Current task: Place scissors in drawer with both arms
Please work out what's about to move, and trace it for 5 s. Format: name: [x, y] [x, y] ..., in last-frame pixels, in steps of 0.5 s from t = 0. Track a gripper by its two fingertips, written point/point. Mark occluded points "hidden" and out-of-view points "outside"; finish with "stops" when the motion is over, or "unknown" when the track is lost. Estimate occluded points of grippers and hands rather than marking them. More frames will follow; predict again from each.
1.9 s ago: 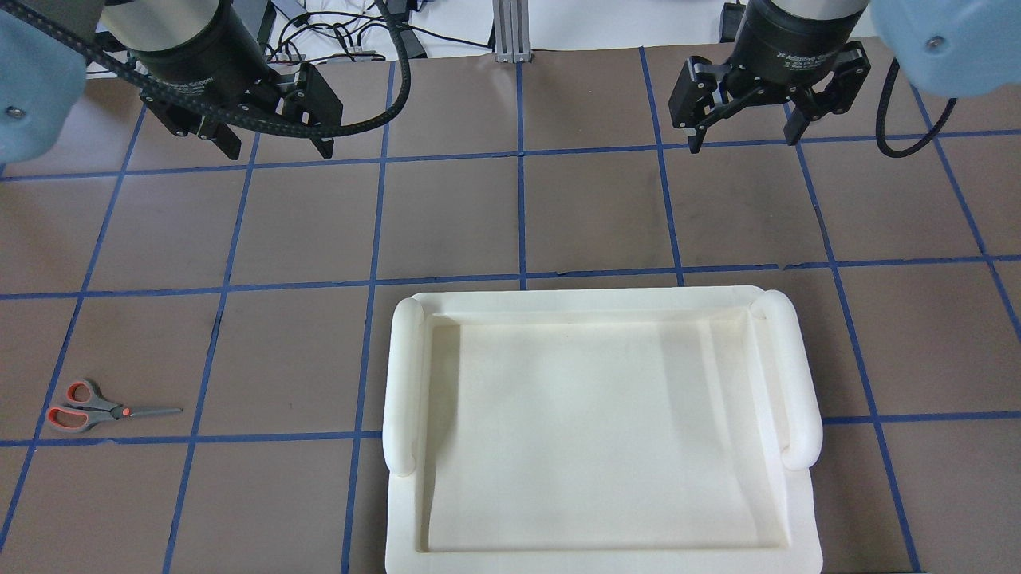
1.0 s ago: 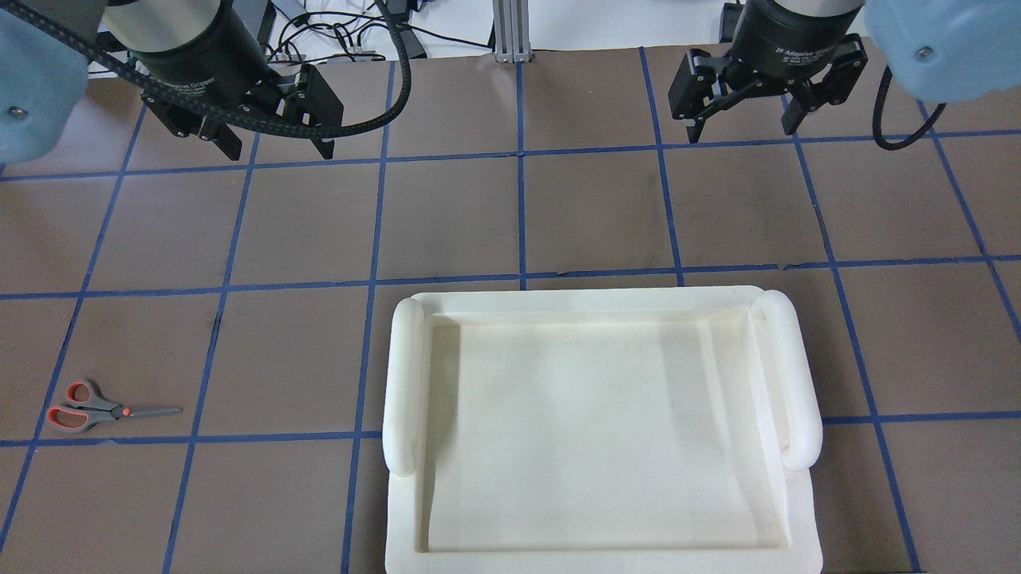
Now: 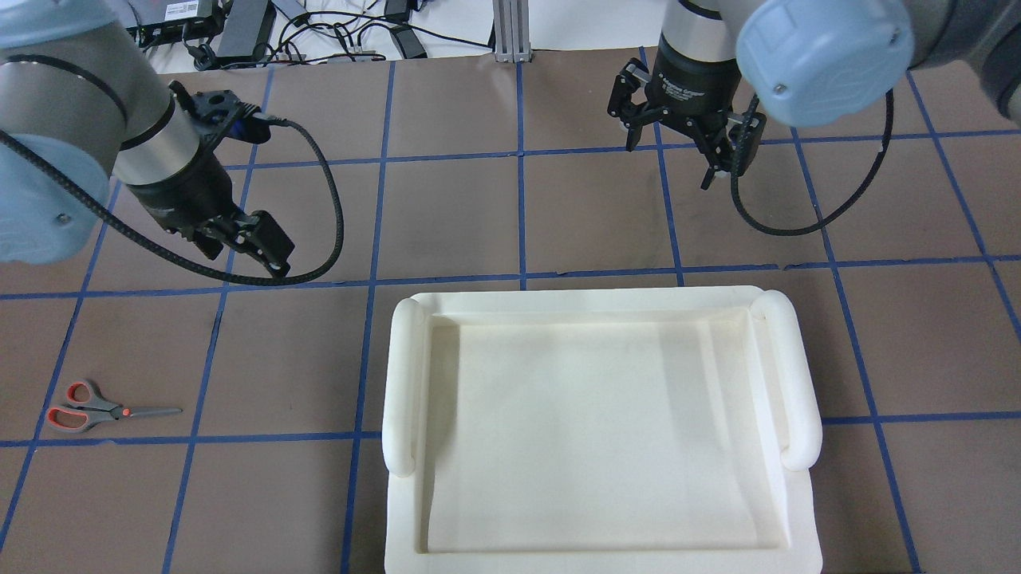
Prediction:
orange and grey scissors: [105, 408] [105, 408] [105, 408] [105, 408] [105, 408] [105, 408] [105, 408] [105, 408] [105, 414] [105, 416] [103, 375]
robot's left gripper: [223, 253]/[285, 272] [141, 309]/[165, 350] [93, 354]/[88, 408] [111, 373]/[96, 431] [118, 376]/[95, 433] [120, 380]/[94, 436] [124, 389]/[104, 445] [121, 392]/[100, 448] [120, 402]/[106, 440] [120, 411]/[111, 433] [106, 386]/[98, 405]
robot's right gripper: [641, 145]/[710, 179] [589, 180]/[639, 223] [559, 218]/[592, 264] [555, 236]/[577, 283] [552, 251]/[571, 296] [551, 263]/[570, 307] [551, 269]/[570, 312] [551, 270]/[569, 312] [550, 270]/[569, 312] [549, 272]/[569, 313] [544, 276]/[563, 318]

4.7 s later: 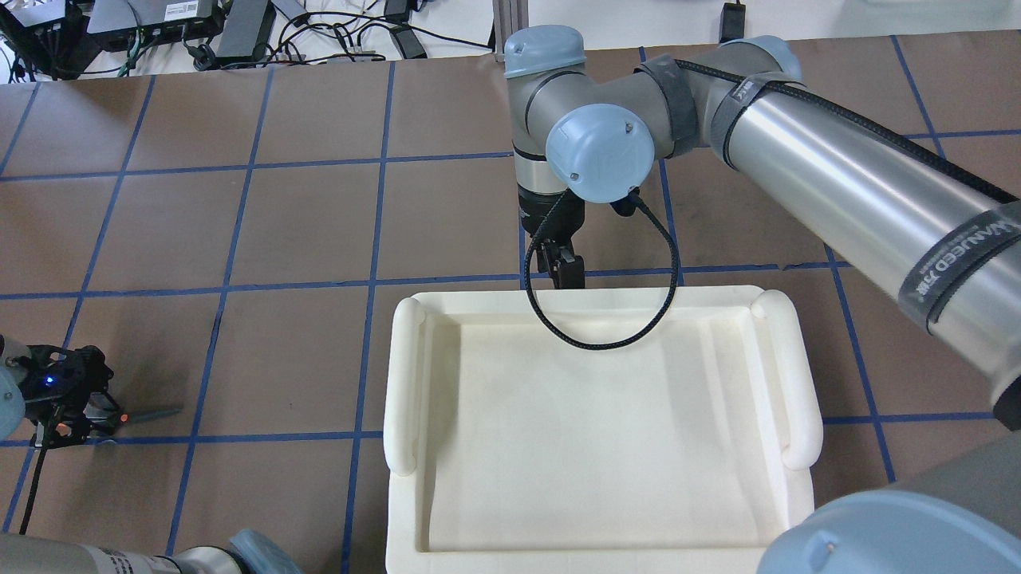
orange and grey scissors: [105, 416] [101, 348] [97, 279] [117, 207] [219, 176] [282, 187] stops
wooden drawer with white handle: hidden hidden hidden [573, 349] [572, 335] [569, 314] [567, 299] [569, 292] [570, 284] [569, 277] [568, 272]
robot's left gripper: [119, 409]/[111, 431] [99, 362]/[91, 381] [99, 268]/[91, 287] [154, 181]/[149, 201] [259, 170]/[256, 191] [294, 182]/[293, 203] stops
robot's right gripper: [547, 273]/[566, 315] [544, 278]/[563, 319] [542, 273]/[563, 315] [542, 253]/[565, 295] [541, 236]/[567, 278] [536, 221]/[562, 262] [533, 208]/[558, 248] [539, 198]/[565, 238] [543, 190]/[570, 229] [540, 184]/[568, 222] [537, 181]/[566, 219]

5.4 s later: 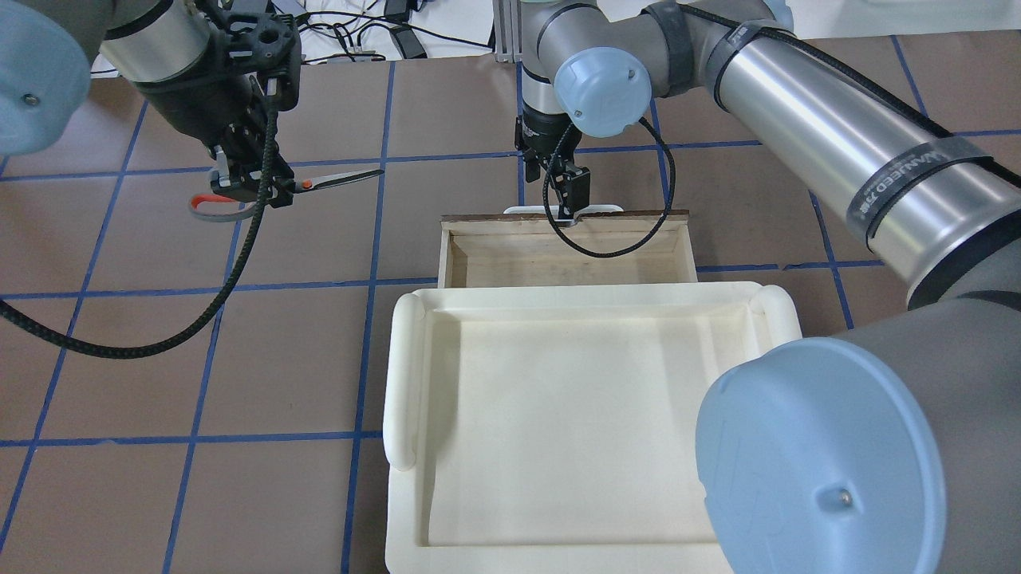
orange and grey scissors: [279, 190] [279, 190] [279, 190] [279, 190] [365, 215] [460, 233] [528, 249] [556, 265] [567, 279] [574, 287] [574, 289]
robot's left gripper: [287, 183]/[286, 205] [288, 183]/[287, 205] [288, 183]/[286, 205] [297, 185]/[296, 206] [363, 206]/[361, 226] [473, 226]/[471, 245] [542, 249]/[542, 268] [562, 262]/[563, 281] [574, 278]/[575, 296] [576, 287]/[577, 306] [575, 284]/[578, 313]
robot's right gripper: [535, 181]/[565, 219] [534, 178]/[563, 215] [537, 168]/[568, 207] [549, 148]/[591, 187] [601, 98]/[671, 122] [663, 85]/[746, 92] [670, 96]/[753, 93] [672, 94]/[756, 90] [674, 103]/[758, 98] [676, 118]/[759, 113] [675, 119]/[759, 115]

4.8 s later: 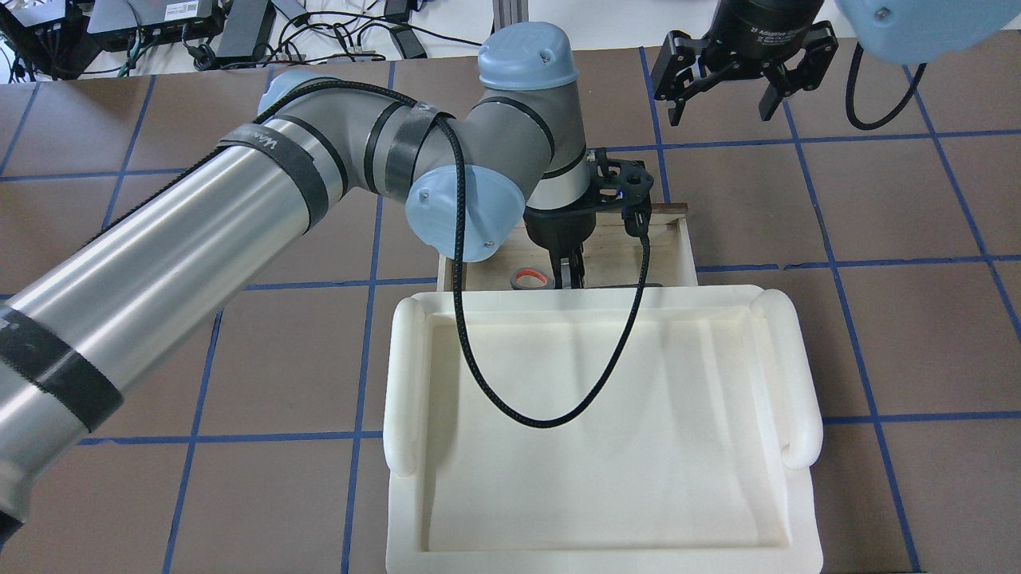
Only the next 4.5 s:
robot's left gripper: [576, 289]/[578, 309] [573, 266]/[577, 320] [556, 232]/[565, 289] [465, 151]/[501, 208] [324, 108]/[402, 140] [237, 153]/[325, 155] [220, 181]/[310, 174] [228, 187]/[316, 179] [227, 159]/[315, 150] [229, 157]/[317, 148]
robot's right gripper: [675, 118]/[759, 114] [676, 120]/[759, 116] [676, 122]/[760, 117] [677, 122]/[760, 117] [693, 123]/[779, 115] [689, 126]/[775, 118] [685, 129]/[771, 121] stops

